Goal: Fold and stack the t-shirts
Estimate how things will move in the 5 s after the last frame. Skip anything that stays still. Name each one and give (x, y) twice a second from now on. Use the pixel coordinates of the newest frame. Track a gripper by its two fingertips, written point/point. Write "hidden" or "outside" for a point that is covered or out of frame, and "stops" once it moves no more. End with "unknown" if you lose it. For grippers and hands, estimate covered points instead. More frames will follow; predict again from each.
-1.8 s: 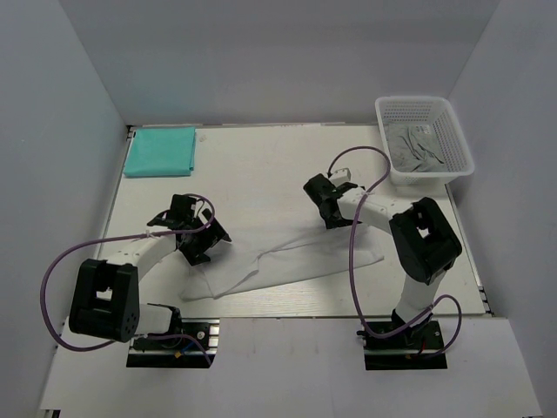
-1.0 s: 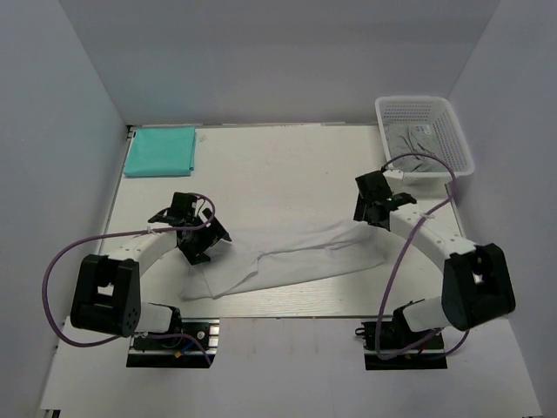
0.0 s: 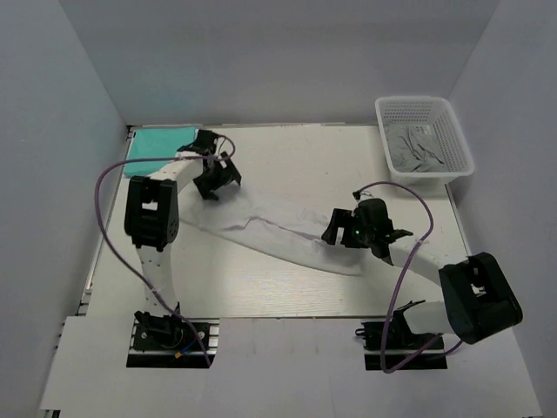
white t-shirt: (270, 228) (292, 222) (293, 224) (293, 223) (293, 222) (292, 222) (292, 222) (292, 222) (292, 216) (292, 201) (292, 193)
robot's left gripper: (218, 199)/(239, 186) (289, 149)/(303, 141) (299, 144)/(314, 137) (279, 122)/(298, 115) (264, 186)/(286, 185) (253, 281)/(274, 279) (256, 305)/(276, 304) (270, 303)/(271, 303) (268, 291)/(268, 291) (272, 249)/(272, 249) (269, 207)/(269, 207)
robot's right gripper: (322, 237)/(344, 239) (284, 292)/(302, 283) (275, 308)/(289, 291) (285, 294)/(303, 278) (304, 272)/(328, 263) (307, 298)/(330, 291) (305, 299)/(327, 297) (317, 301)/(321, 301) (315, 290)/(315, 290) (318, 247)/(318, 247) (317, 204)/(317, 204)

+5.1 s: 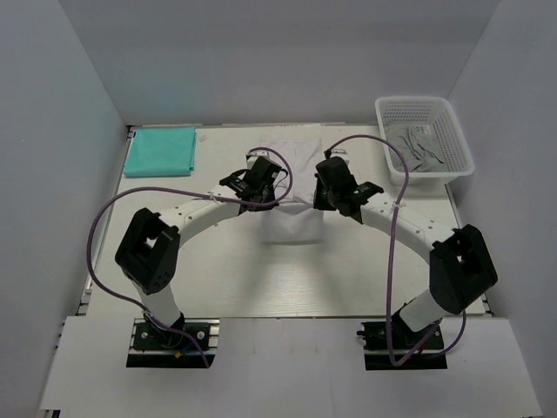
white t-shirt: (292, 192) (292, 189) (292, 187) (292, 186) (292, 186) (292, 186) (291, 186) (291, 185) (291, 185) (292, 188) (292, 216)
robot's left gripper: (268, 204)/(268, 204) (267, 201)/(267, 201) (249, 175)/(273, 168) (236, 199)/(261, 192) (215, 237)/(241, 227) (205, 244)/(231, 233) (227, 236)/(251, 228) (249, 234)/(273, 229) (261, 232)/(269, 230) (268, 232)/(268, 232) (268, 251)/(268, 251)
robot's right gripper: (317, 200)/(317, 200) (313, 192)/(313, 192) (305, 166)/(316, 168) (299, 193)/(321, 193) (260, 208)/(277, 203) (247, 181)/(265, 177) (281, 173)/(303, 172) (317, 215)/(341, 219) (315, 224)/(323, 226) (318, 229)/(318, 229) (323, 258)/(323, 258)

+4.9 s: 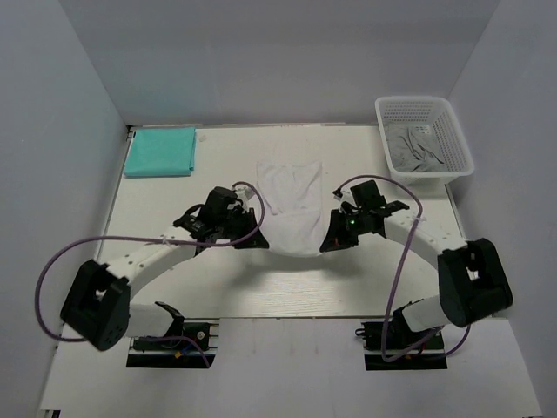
white t-shirt: (292, 208) (292, 243) (292, 244) (292, 240) (292, 237) (292, 233) (292, 232) (292, 232) (290, 231) (289, 233) (286, 238)
robot's left gripper: (268, 245)/(268, 245) (266, 260)/(266, 260) (264, 246)/(264, 246) (263, 219)/(263, 219) (257, 210)/(257, 210) (246, 204)/(266, 193) (250, 200)/(271, 192) (259, 205)/(267, 203) (263, 201)/(263, 201) (258, 202)/(258, 202) (248, 217)/(248, 217)
robot's right gripper: (321, 249)/(321, 249) (330, 262)/(330, 262) (326, 245)/(326, 245) (318, 214)/(318, 214) (316, 203)/(316, 203) (305, 188)/(321, 196) (306, 190)/(324, 195) (309, 195)/(321, 197) (309, 195)/(309, 195) (307, 193)/(307, 193) (296, 197)/(298, 198)

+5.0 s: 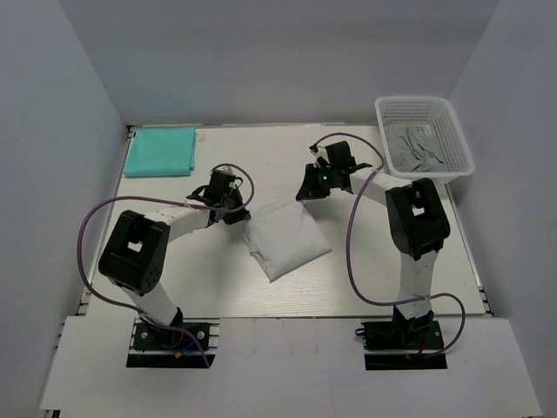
white t-shirt: (286, 238) (286, 237) (285, 237) (289, 229) (287, 214) (251, 197) (220, 167) (199, 140) (184, 145) (167, 151) (166, 154)
robot's left gripper: (249, 216)/(249, 216) (229, 217)/(253, 205) (242, 246)/(265, 236) (262, 246)/(270, 242) (259, 217)/(259, 217) (233, 185)/(233, 185) (201, 155)/(201, 155) (184, 128)/(184, 128) (166, 129)/(166, 129) (144, 144)/(144, 144) (125, 162)/(144, 149)
robot's right gripper: (297, 197)/(298, 197) (287, 187)/(305, 187) (299, 197)/(319, 198) (303, 198)/(323, 200) (314, 201)/(335, 202) (335, 199)/(360, 202) (343, 204)/(369, 208) (342, 203)/(367, 206) (335, 200)/(360, 204) (325, 194)/(349, 198) (322, 198)/(345, 202)

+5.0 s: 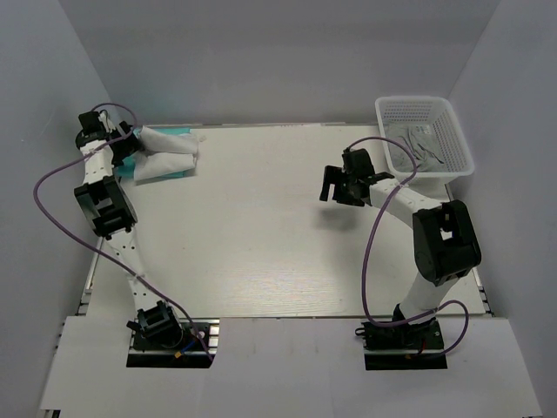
robot's left gripper: (124, 162)/(143, 149) (115, 168)/(135, 152) (143, 147)/(166, 138) (167, 154)/(188, 146) (167, 146)/(187, 136) (169, 135)/(184, 120) (158, 121)/(169, 103) (152, 114)/(167, 99) (182, 138)/(204, 128) (144, 190)/(166, 174) (133, 167)/(151, 153)
robot's right gripper: (321, 198)/(345, 202) (320, 198)/(343, 202) (318, 199)/(342, 202) (320, 198)/(344, 201) (322, 195)/(345, 198) (323, 193)/(347, 196) (322, 192)/(346, 194) (323, 196)/(347, 198) (329, 202)/(354, 205) stops

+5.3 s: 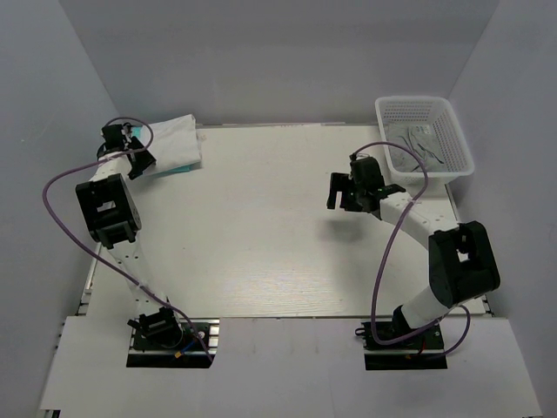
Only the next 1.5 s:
robot's left gripper: (141, 172)/(153, 163) (144, 157)/(144, 157) (135, 144)/(135, 144) (127, 175)/(145, 163)

